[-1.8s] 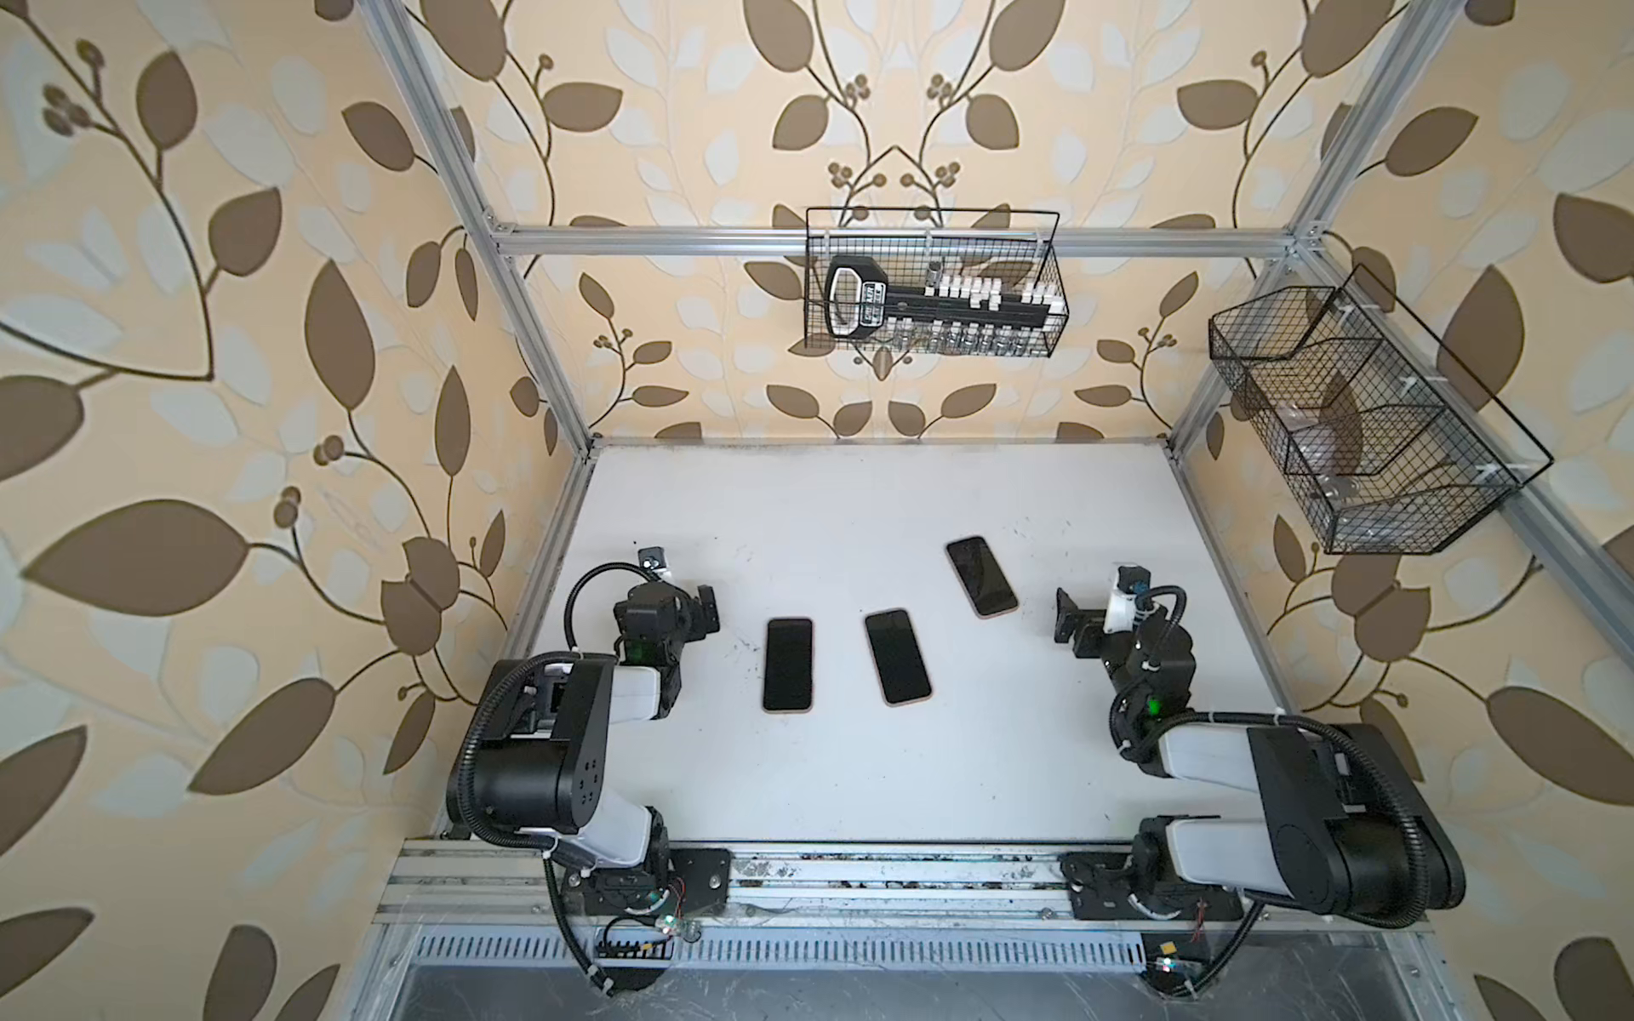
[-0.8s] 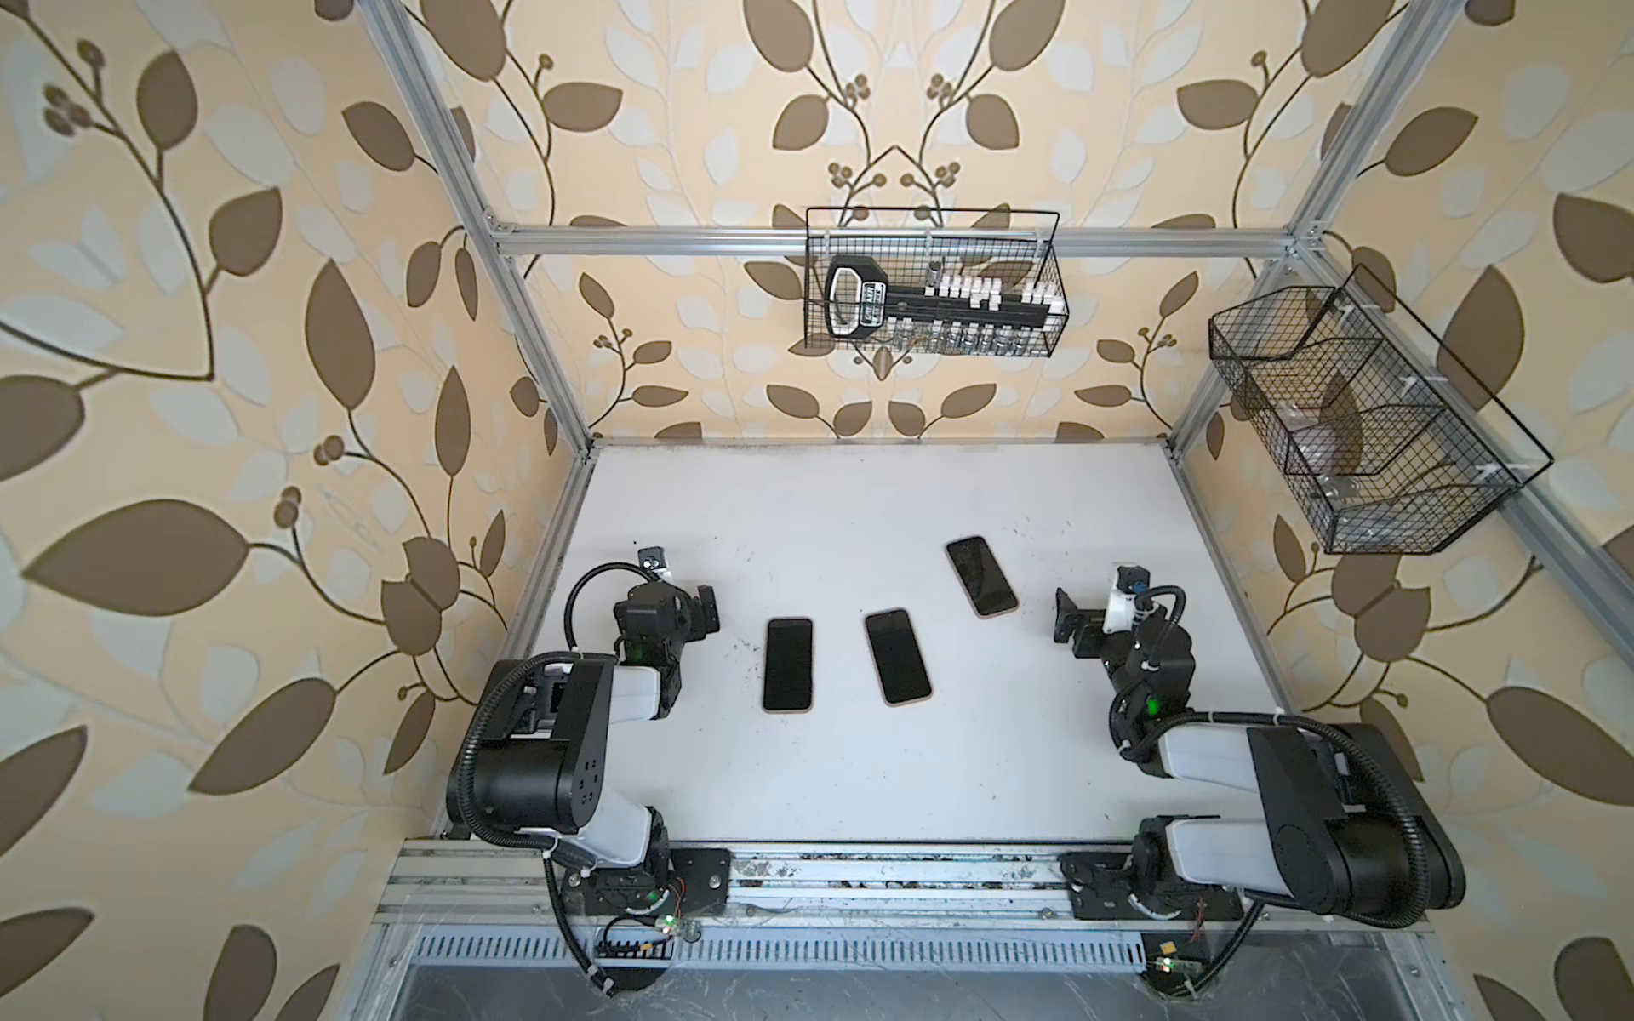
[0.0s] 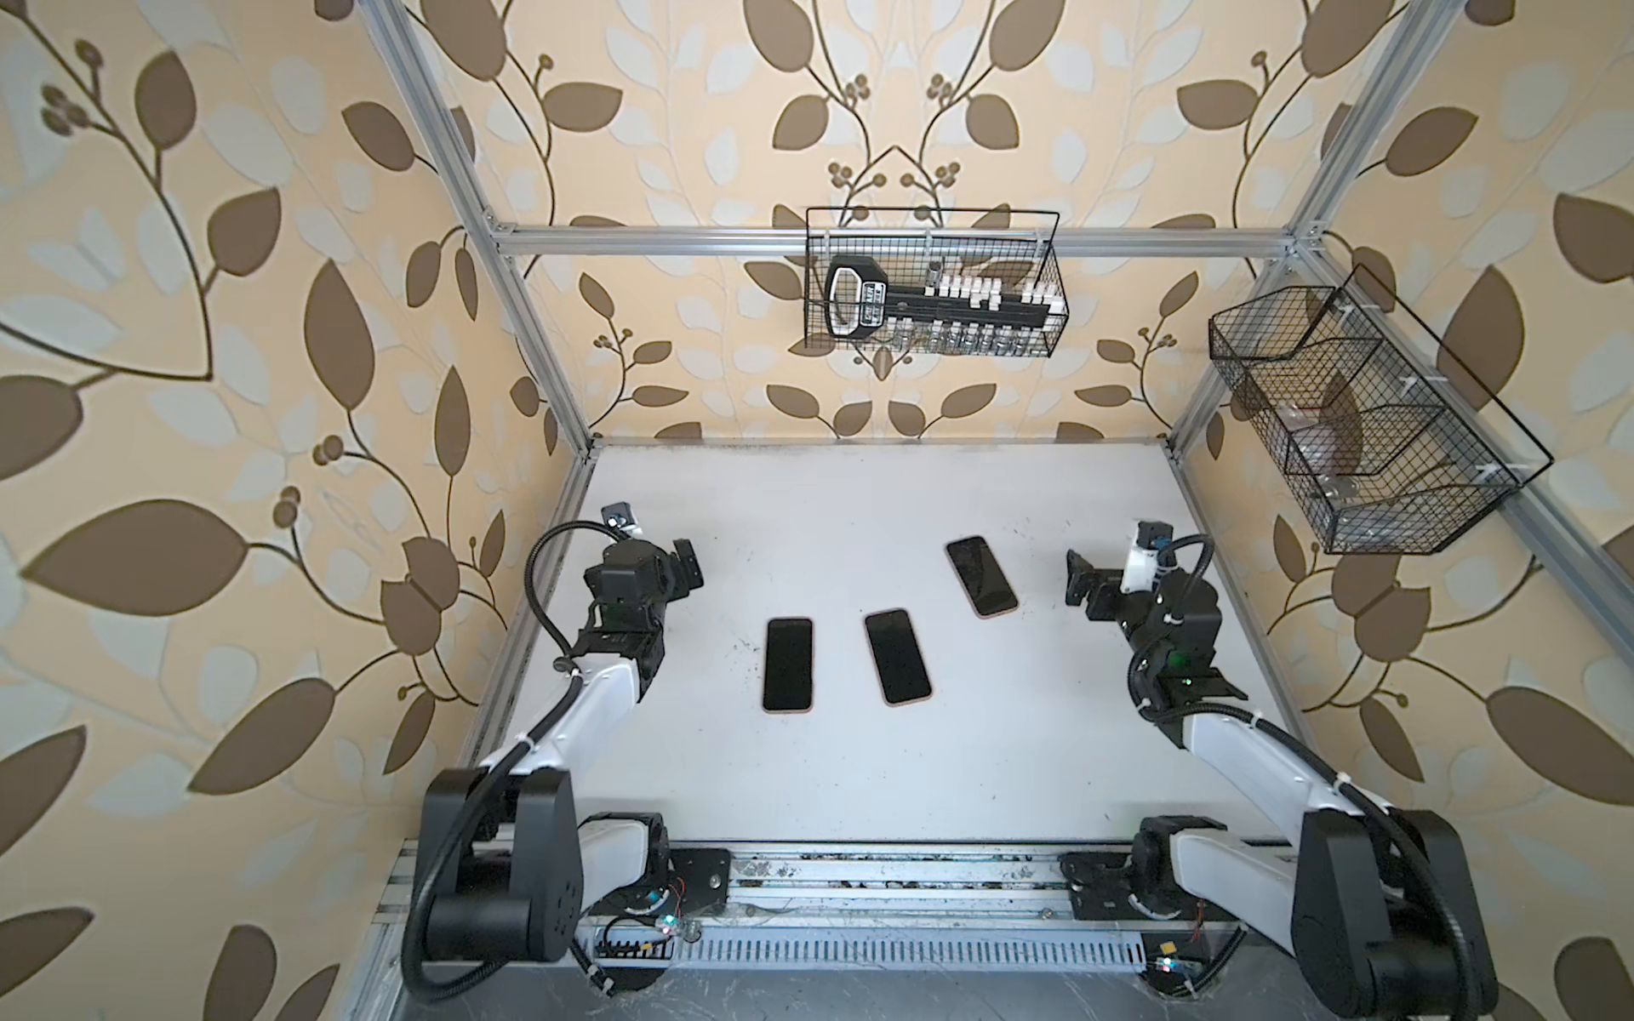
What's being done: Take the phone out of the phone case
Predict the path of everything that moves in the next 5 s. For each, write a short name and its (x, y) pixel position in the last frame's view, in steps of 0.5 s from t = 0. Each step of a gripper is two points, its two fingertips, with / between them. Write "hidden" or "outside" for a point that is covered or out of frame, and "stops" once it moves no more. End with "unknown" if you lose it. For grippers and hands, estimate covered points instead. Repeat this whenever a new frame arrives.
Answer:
robot's left gripper: (617, 565)/(681, 546) (639, 544)/(698, 515) (659, 573)/(712, 537) (665, 578)/(717, 541) (666, 581)/(717, 543) (667, 582)/(717, 543) (670, 584)/(719, 545) (673, 584)/(722, 545) (683, 591)/(731, 553) (725, 596)/(770, 560) (831, 615)/(876, 586)
robot's right gripper: (1070, 555)/(1136, 556) (1012, 552)/(1073, 549) (961, 570)/(1019, 565) (961, 582)/(1014, 575) (962, 582)/(1014, 575) (963, 586)/(1013, 578) (962, 589)/(1010, 579) (966, 588)/(1004, 579) stops

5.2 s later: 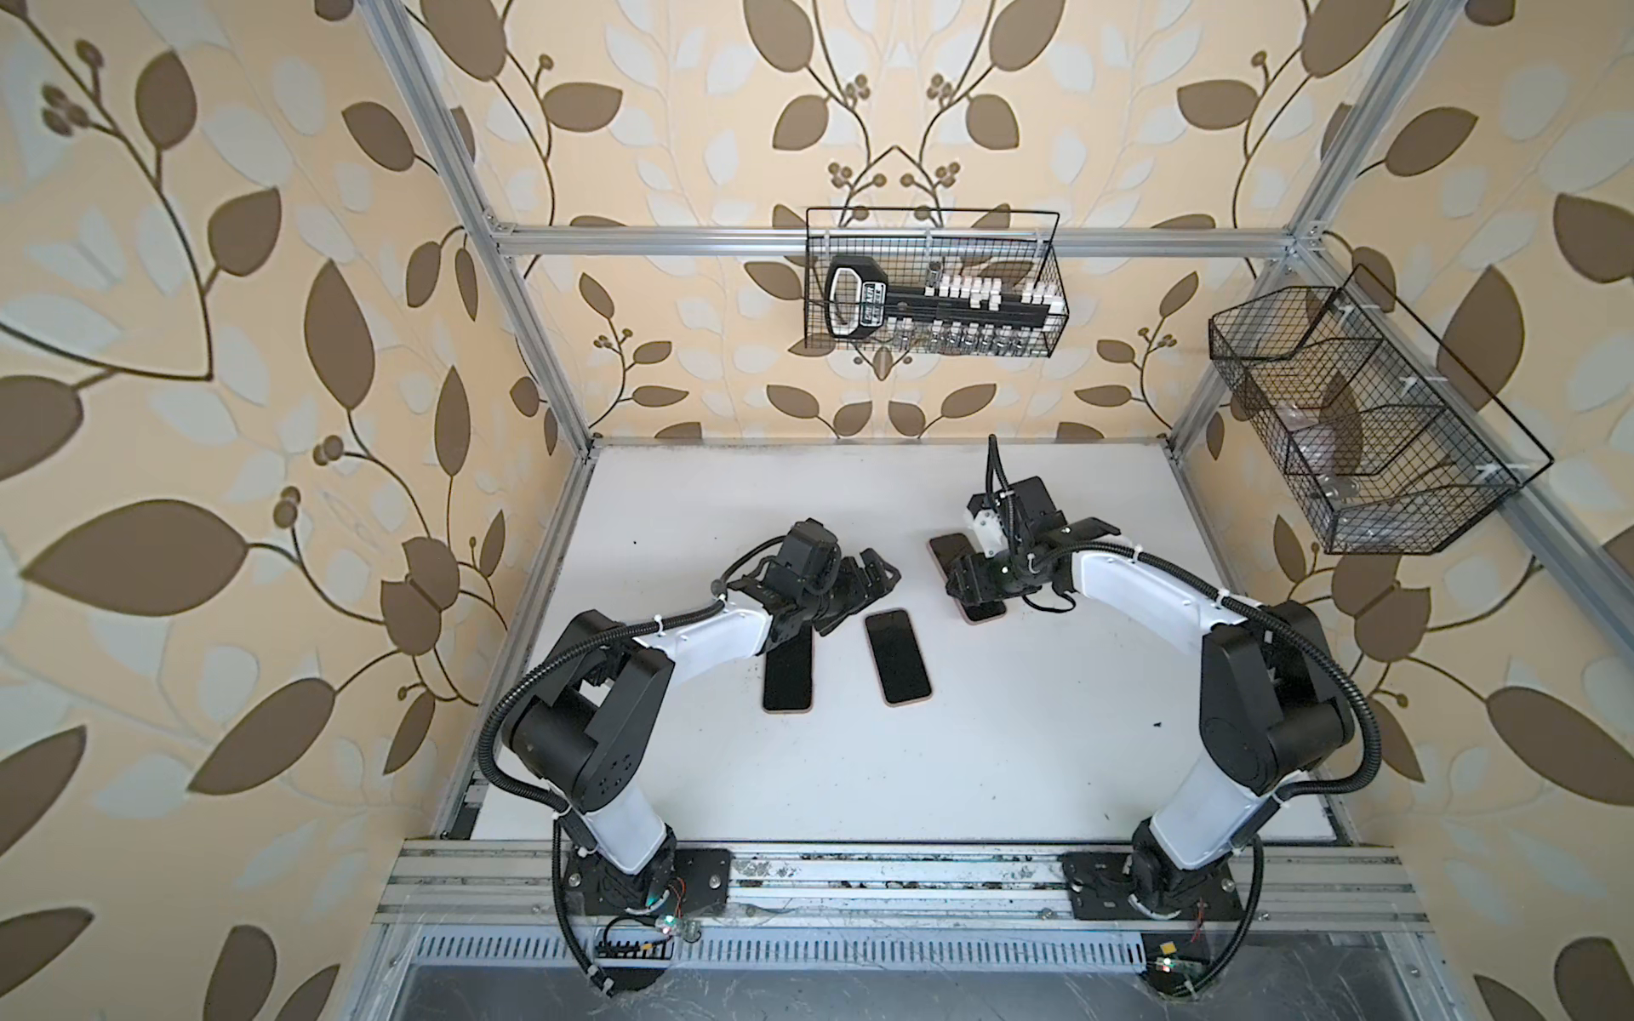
black phone in pink case: (968, 577) (947, 585) (940, 587) (940, 589) (942, 588) (923, 568) (900, 545) (887, 530) stops
robot's left gripper: (852, 605)/(896, 575) (888, 584)/(920, 558) (905, 574)/(922, 557) (914, 569)/(922, 562) (920, 567)/(924, 564) (911, 558)/(915, 555) (872, 525)/(875, 522) (854, 516)/(856, 512) stops
robot's right gripper: (951, 588)/(988, 581) (932, 597)/(968, 590) (922, 601)/(957, 592) (921, 601)/(956, 593) (923, 600)/(960, 593) (949, 559)/(989, 554) (970, 577)/(995, 581) (945, 600)/(957, 606) (924, 582)/(931, 588) (913, 584)/(919, 589) (911, 579)/(915, 583)

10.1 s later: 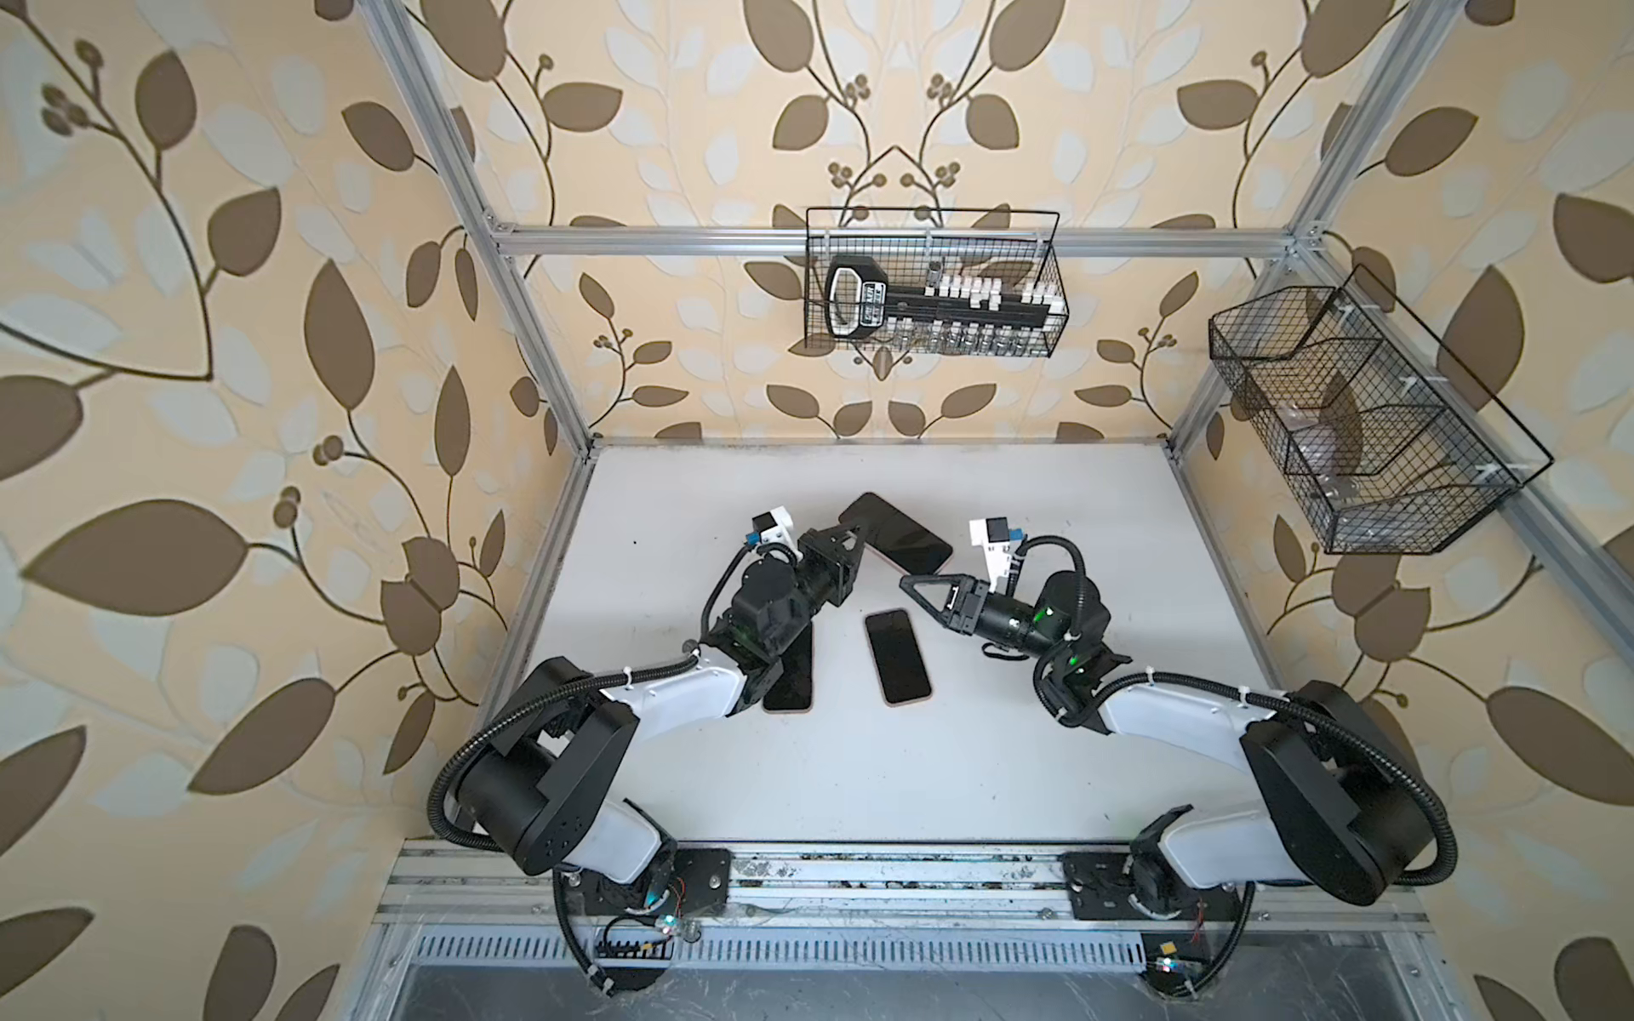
black phone in pink case: (896, 533) (896, 532) (896, 532) (897, 536) (902, 537) (907, 533) (901, 526) (870, 498) (879, 516) (884, 528) (886, 528)
robot's left gripper: (866, 526)/(866, 522) (865, 523)/(865, 518) (866, 524)/(865, 520) (867, 530)/(866, 525) (869, 530)/(869, 525) (879, 523)/(879, 519) (868, 512)/(869, 508) (848, 466)/(850, 463) (864, 488)/(867, 487) (875, 495)/(878, 495) (877, 495)/(880, 495)
robot's right gripper: (902, 581)/(904, 582) (902, 579)/(902, 580) (902, 581)/(904, 580) (905, 585)/(906, 584) (910, 588)/(911, 587) (916, 590)/(919, 586) (931, 594)/(942, 580) (936, 594)/(951, 568) (935, 577)/(962, 546) (950, 593)/(975, 566) (946, 607)/(965, 577)

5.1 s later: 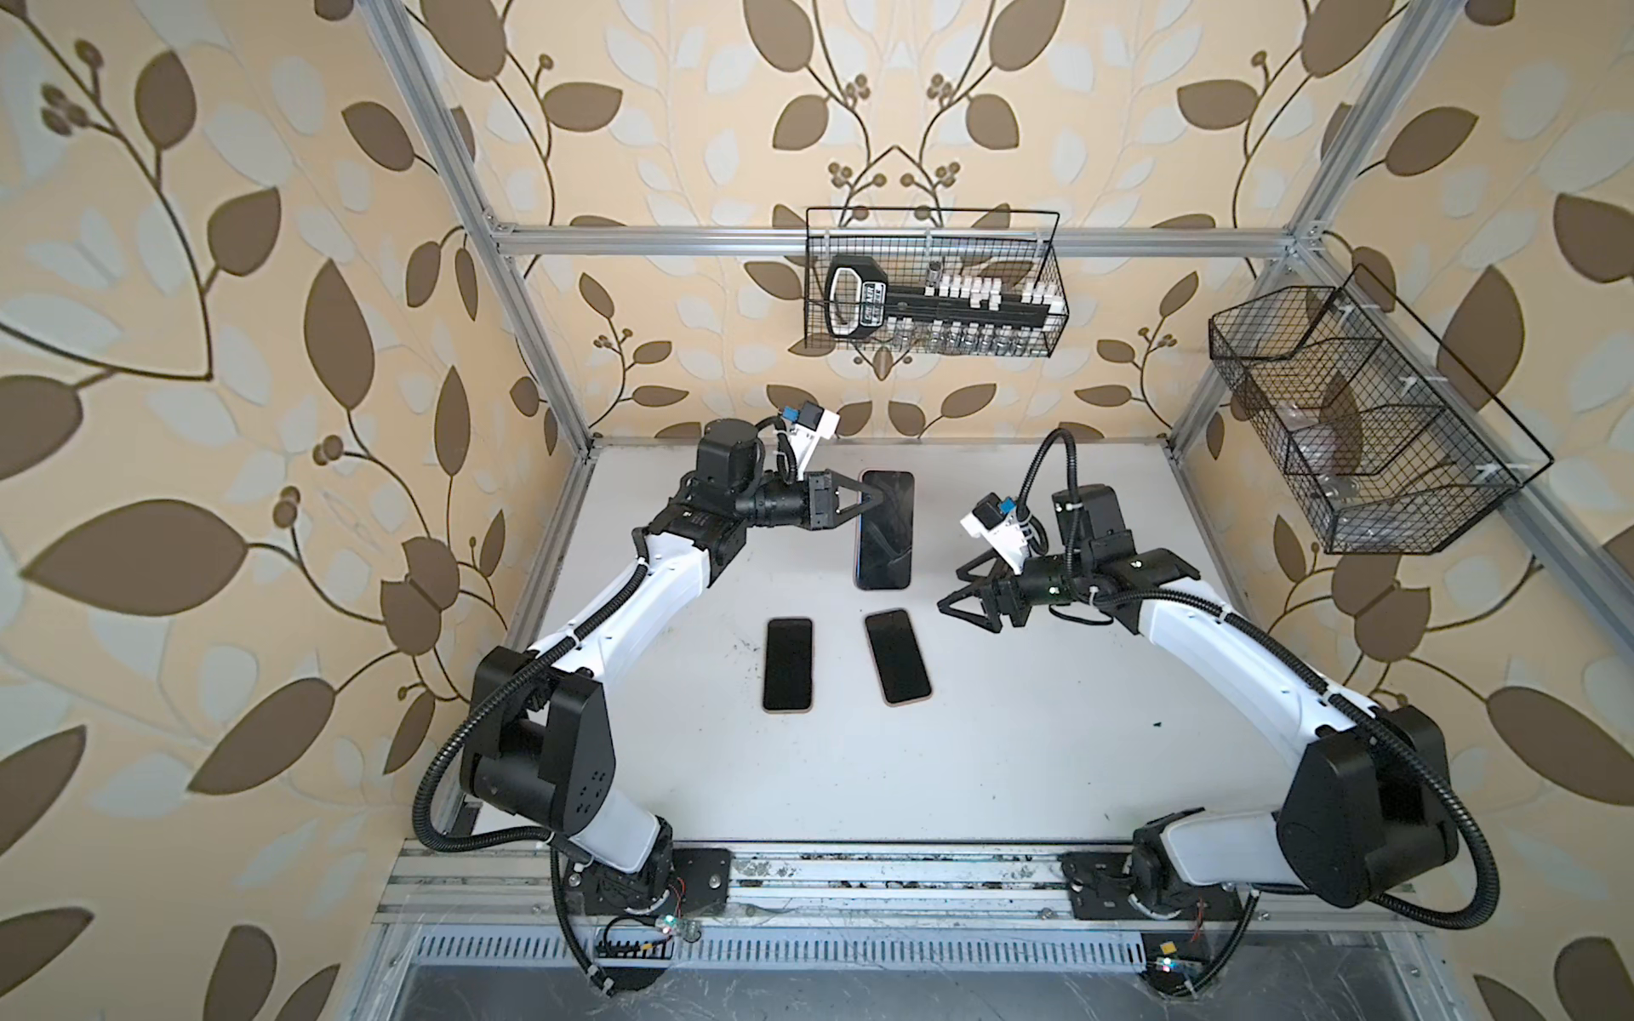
robot's right gripper: (940, 605)/(958, 576) (920, 607)/(928, 584) (914, 610)/(918, 593) (911, 603)/(912, 588) (914, 606)/(915, 593) stops

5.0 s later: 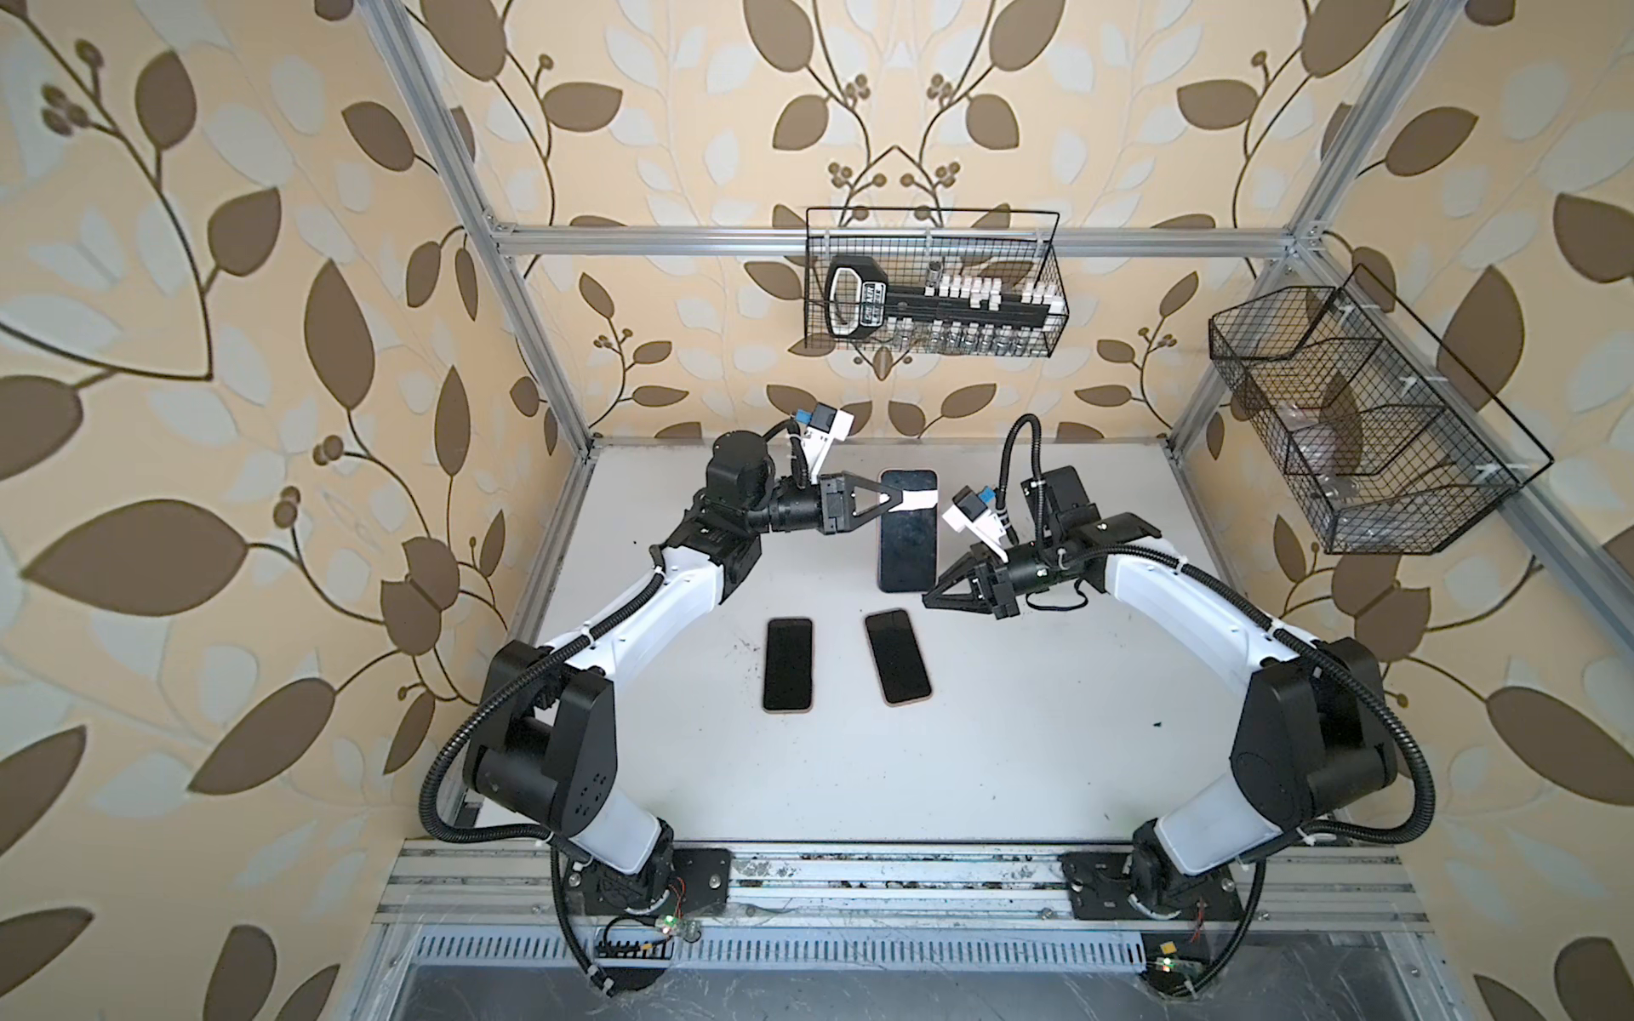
robot's left gripper: (900, 496)/(902, 497) (896, 501)/(898, 500) (897, 495)/(898, 494) (898, 491)/(899, 489) (911, 491)/(911, 489) (906, 485)/(906, 483) (848, 507)/(849, 503) (848, 508)/(847, 504) (863, 512)/(863, 509) stops
robot's right gripper: (924, 599)/(924, 596) (926, 602)/(925, 600) (928, 597)/(927, 595) (931, 591)/(931, 588) (935, 595)/(934, 593) (947, 597)/(948, 591) (953, 583)/(962, 578) (946, 568)/(956, 572) stops

